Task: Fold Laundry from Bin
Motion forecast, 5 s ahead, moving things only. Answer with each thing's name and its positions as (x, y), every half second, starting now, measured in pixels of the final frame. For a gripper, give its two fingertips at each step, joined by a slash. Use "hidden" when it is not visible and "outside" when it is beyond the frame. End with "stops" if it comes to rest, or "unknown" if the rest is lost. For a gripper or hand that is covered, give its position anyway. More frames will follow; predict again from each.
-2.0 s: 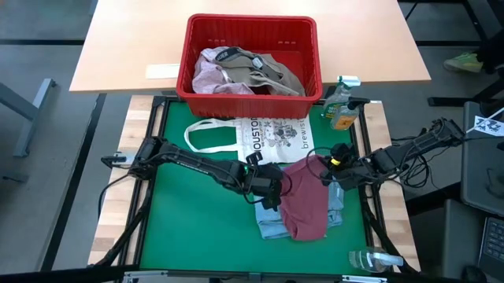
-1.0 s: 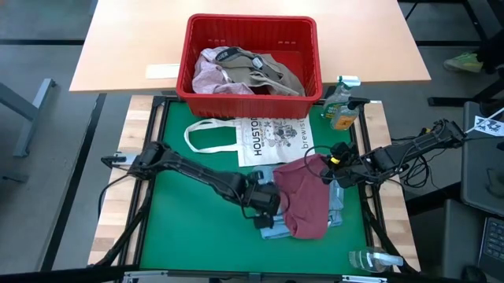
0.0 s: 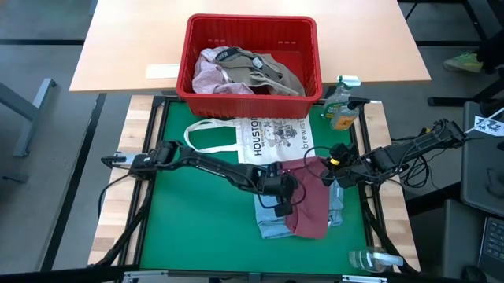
robot's left gripper: (292, 186)/(293, 192) (294, 178)/(295, 184) (290, 185)/(291, 191) (286, 186)/(287, 191) (283, 183)/(286, 189) (282, 185)/(285, 190) (278, 189)/(279, 189) (258, 194)/(258, 194) (260, 194)/(260, 194) (260, 191)/(262, 198) (260, 191)/(262, 198)

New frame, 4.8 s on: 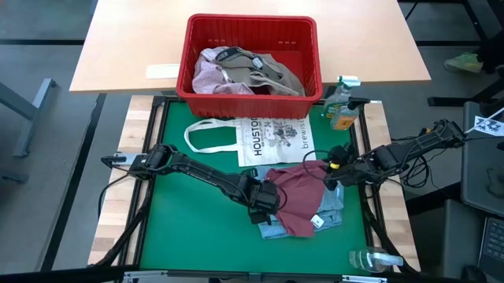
robot's left gripper: (260, 191)/(262, 198) (261, 192)/(263, 198) (263, 192)/(264, 199) (264, 192)/(265, 199) (265, 189)/(267, 195) (269, 194)/(271, 200) (269, 195)/(271, 201) (269, 194)/(271, 201) (265, 182)/(267, 189) (262, 168)/(264, 174) (262, 169)/(265, 175)
robot's right gripper: (319, 166)/(323, 161) (307, 166)/(310, 160) (298, 166)/(301, 160) (301, 154)/(302, 153) (302, 148)/(303, 147) (296, 166)/(297, 164) (304, 160)/(305, 159) (306, 145)/(306, 144) (305, 149)/(305, 149) (305, 153)/(308, 147) (303, 157)/(306, 149)

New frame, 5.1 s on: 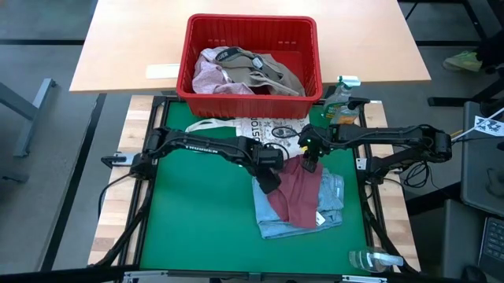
robot's left gripper: (263, 171)/(267, 176) (268, 170)/(272, 175) (263, 171)/(268, 175) (268, 175)/(272, 179) (267, 173)/(272, 178) (266, 175)/(271, 179) (269, 179)/(269, 179) (289, 181)/(289, 181) (308, 184)/(308, 184) (313, 183)/(313, 184) (318, 183)/(320, 188)
robot's right gripper: (303, 156)/(306, 149) (303, 156)/(306, 149) (307, 156)/(311, 148) (310, 156)/(314, 149) (312, 157)/(315, 149) (312, 157)/(315, 149) (312, 156)/(315, 149) (315, 155)/(317, 147) stops

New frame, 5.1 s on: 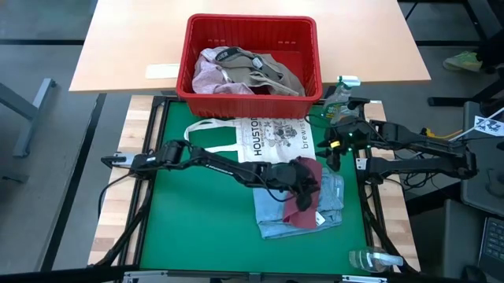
robot's left gripper: (318, 183)/(320, 189) (311, 195)/(311, 201) (297, 203)/(297, 209) (296, 205)/(296, 211) (296, 207)/(295, 213) (295, 209)/(295, 215) (296, 208)/(295, 214) (296, 207)/(295, 213) (294, 216)/(293, 223) (296, 216)/(294, 225) (296, 217)/(292, 227)
robot's right gripper: (315, 154)/(317, 146) (315, 180)/(314, 172) (317, 191)/(318, 182) (314, 191)/(314, 183) (319, 221)/(315, 212) (319, 233)/(314, 223) (315, 229)/(310, 220) (313, 231)/(309, 222) (311, 228)/(310, 225) stops

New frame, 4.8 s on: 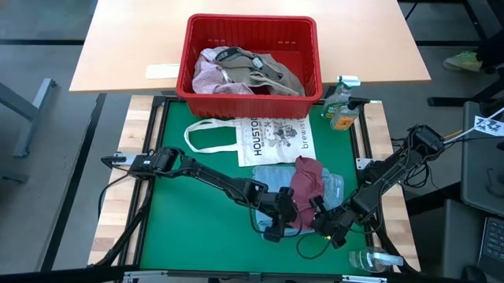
robot's left gripper: (296, 216)/(293, 227) (293, 220)/(288, 229) (291, 221)/(290, 223) (290, 222)/(290, 222) (289, 226)/(289, 227) (289, 226)/(289, 226) (295, 205)/(295, 205) (296, 194)/(296, 194) (296, 188)/(296, 190) (297, 181)/(295, 188) (299, 167)/(299, 173)
robot's right gripper: (311, 227)/(311, 226) (311, 227)/(311, 226) (311, 227)/(311, 227) (317, 229)/(317, 229) (321, 239)/(320, 239) (323, 245)/(323, 245) (324, 213)/(324, 213) (324, 193)/(324, 193) (324, 192)/(324, 191) (328, 192)/(326, 185) (332, 182)/(330, 176)

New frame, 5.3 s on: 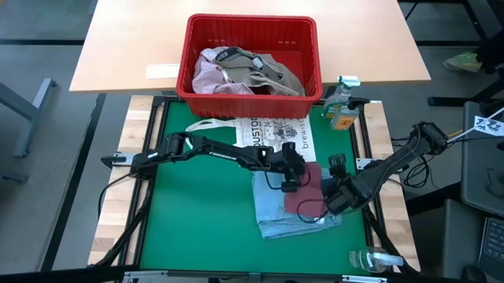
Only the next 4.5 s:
robot's left gripper: (304, 167)/(304, 172) (307, 162)/(307, 167) (303, 162)/(303, 167) (302, 162)/(302, 167) (302, 162)/(302, 167) (297, 156)/(297, 161) (288, 163)/(288, 168) (291, 168)/(290, 177) (297, 164)/(296, 175) (297, 174)/(297, 175)
robot's right gripper: (332, 178)/(331, 171) (320, 170)/(320, 162) (316, 168)/(316, 162) (315, 170)/(315, 164) (315, 172)/(315, 169) (312, 169)/(312, 169) (311, 172)/(311, 172) (312, 179)/(312, 179) stops

